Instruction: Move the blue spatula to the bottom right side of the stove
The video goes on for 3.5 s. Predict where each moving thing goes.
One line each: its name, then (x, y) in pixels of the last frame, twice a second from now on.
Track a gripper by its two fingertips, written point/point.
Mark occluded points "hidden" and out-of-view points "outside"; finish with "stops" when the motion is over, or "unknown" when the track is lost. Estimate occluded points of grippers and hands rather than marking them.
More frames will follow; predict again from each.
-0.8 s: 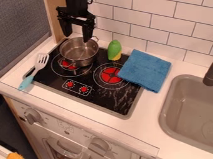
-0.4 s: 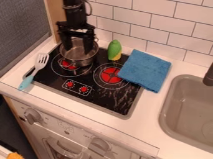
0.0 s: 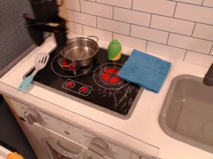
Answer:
white spatula with blue handle: (35, 70) (35, 70) (35, 69) (39, 75) (56, 77) (73, 80) (89, 85) (105, 93)
black robot gripper: (39, 45)/(61, 50) (18, 62)/(39, 68) (7, 80)/(28, 86) (12, 85)/(29, 92) (32, 91)/(47, 97) (51, 98)/(65, 102) (69, 105)/(82, 109) (86, 114)/(98, 118)

